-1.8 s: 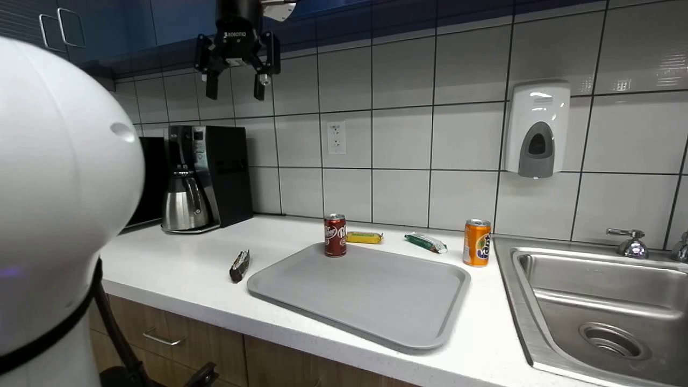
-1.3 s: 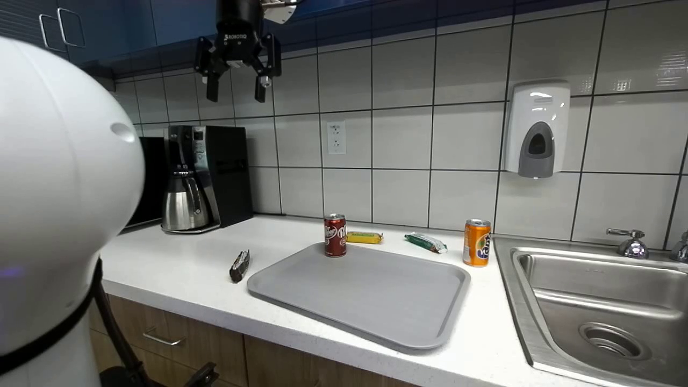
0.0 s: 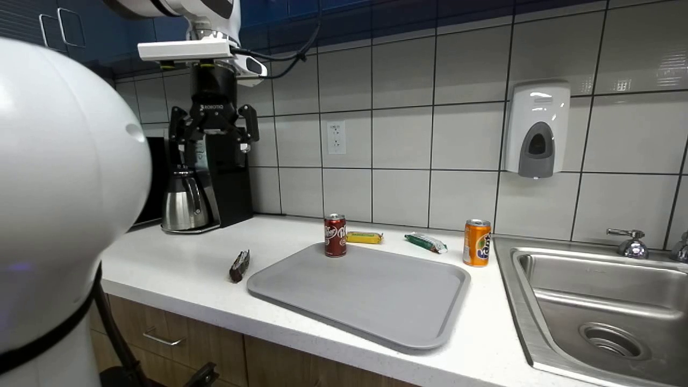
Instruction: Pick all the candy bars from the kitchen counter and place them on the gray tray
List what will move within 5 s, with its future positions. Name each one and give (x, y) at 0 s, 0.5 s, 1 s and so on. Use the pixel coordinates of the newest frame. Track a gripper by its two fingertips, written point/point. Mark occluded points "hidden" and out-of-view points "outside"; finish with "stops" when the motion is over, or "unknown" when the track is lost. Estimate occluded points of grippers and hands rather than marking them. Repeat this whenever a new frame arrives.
brown candy bar: (240, 266) (240, 266) (240, 266) (240, 266) (240, 266) (240, 266) (240, 266) (241, 257) (244, 243) (247, 229) (257, 219)
gripper: (241, 166)/(193, 166) (245, 192)/(200, 194) (253, 217)/(210, 220) (252, 237)/(212, 240) (254, 248)/(216, 251) (255, 259)/(219, 263) (252, 265)/(229, 268) (249, 267)/(237, 268) (248, 255)/(238, 256) (251, 234)/(240, 235) (264, 222)/(253, 222)

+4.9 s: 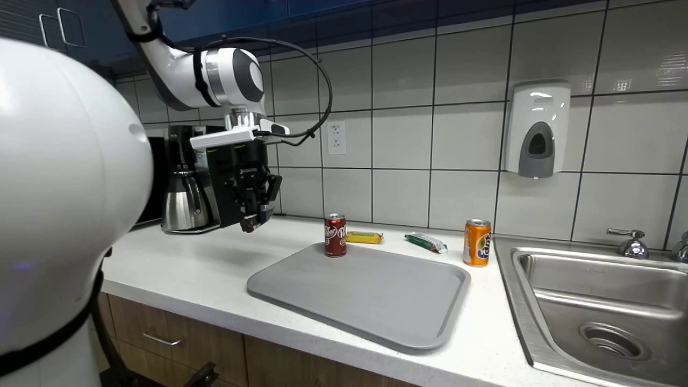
brown candy bar: (256, 218) (265, 227) (273, 244) (285, 258) (294, 268) stops
gripper: (262, 222)/(251, 222) (272, 230)/(261, 231) (279, 247)/(268, 247) (293, 263)/(283, 264) (302, 267)/(288, 268) (311, 255)/(281, 256) (311, 233)/(281, 234) (312, 211)/(284, 211) (321, 194)/(296, 193) (333, 196)/(311, 193) (346, 201)/(327, 198)

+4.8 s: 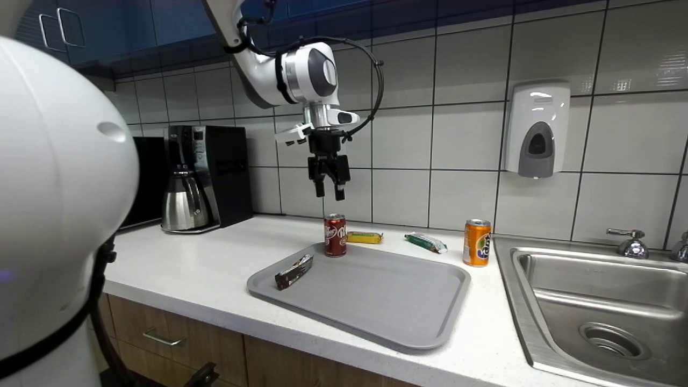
yellow candy bar: (364, 238) (364, 238) (364, 238) (364, 238) (364, 238) (364, 238) (364, 238) (364, 238) (364, 238) (364, 233) (366, 222)
gripper: (341, 200)/(321, 197) (351, 203)/(334, 199) (354, 210)/(341, 205) (357, 218)/(346, 212) (360, 225)/(351, 219) (361, 236)/(354, 229) (362, 240)/(355, 232) (363, 241)/(357, 233) (363, 240)/(360, 237) (363, 238)/(360, 235) (366, 224)/(362, 221)

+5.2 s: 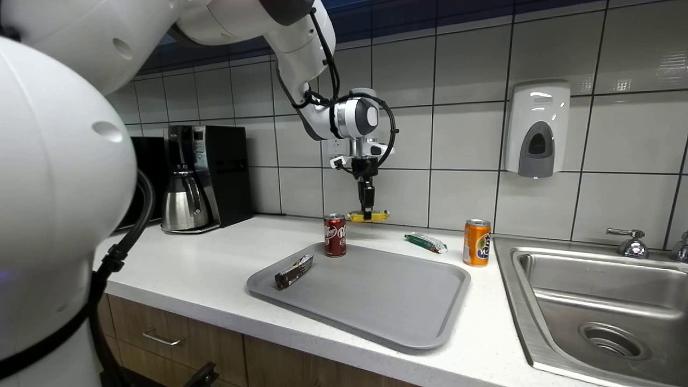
yellow candy bar: (368, 216) (368, 218) (369, 219) (370, 221) (367, 233) (365, 245) (365, 255) (365, 262) (364, 268) stops
gripper: (368, 219)/(365, 216) (373, 211)/(370, 208) (372, 213)/(368, 210) (369, 224)/(365, 222) (365, 238)/(361, 235) (365, 248)/(360, 245) (366, 257)/(361, 255) (366, 264)/(360, 261) (368, 260)/(357, 255) (373, 245)/(360, 239) (384, 232)/(371, 226)

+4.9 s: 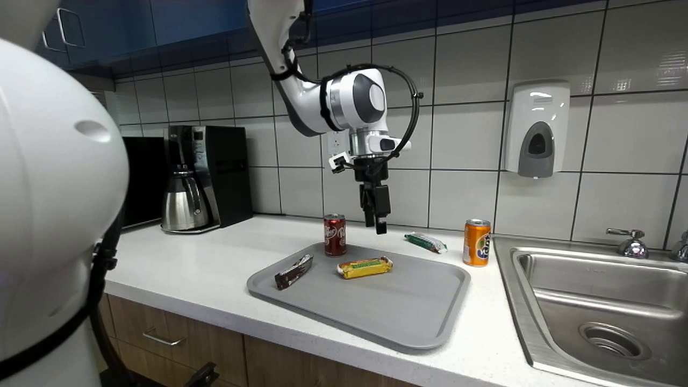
gripper: (383, 234)/(370, 227) (388, 227)/(374, 221) (388, 227)/(374, 221) (388, 228)/(374, 221) (396, 229)/(384, 221) (413, 230)/(405, 220) (413, 228)/(411, 218) (413, 228)/(417, 217) (416, 231)/(424, 220) (417, 237)/(429, 227) (421, 242)/(435, 232)

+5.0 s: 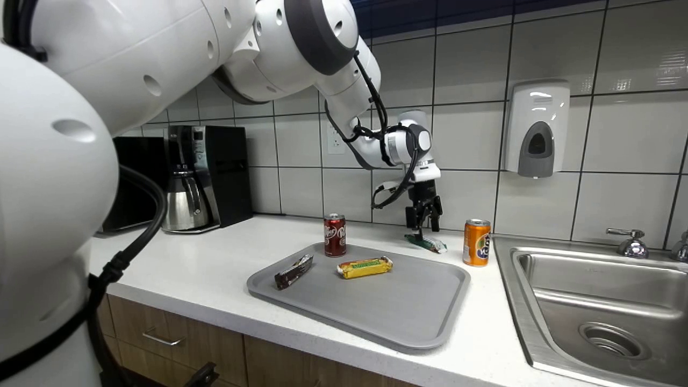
green candy bar: (426, 243) (426, 243) (426, 243) (427, 242) (427, 240) (429, 227) (430, 223) (428, 221) (428, 226) (427, 233) (427, 241)
gripper: (421, 242)/(435, 232) (424, 244)/(437, 234) (426, 245)/(437, 237) (429, 244)/(434, 240) (429, 241)/(434, 237) (431, 230)/(435, 225) (433, 226)/(436, 221) (432, 224)/(434, 219) (431, 229)/(431, 224) (429, 235)/(428, 230) (433, 244)/(431, 238)

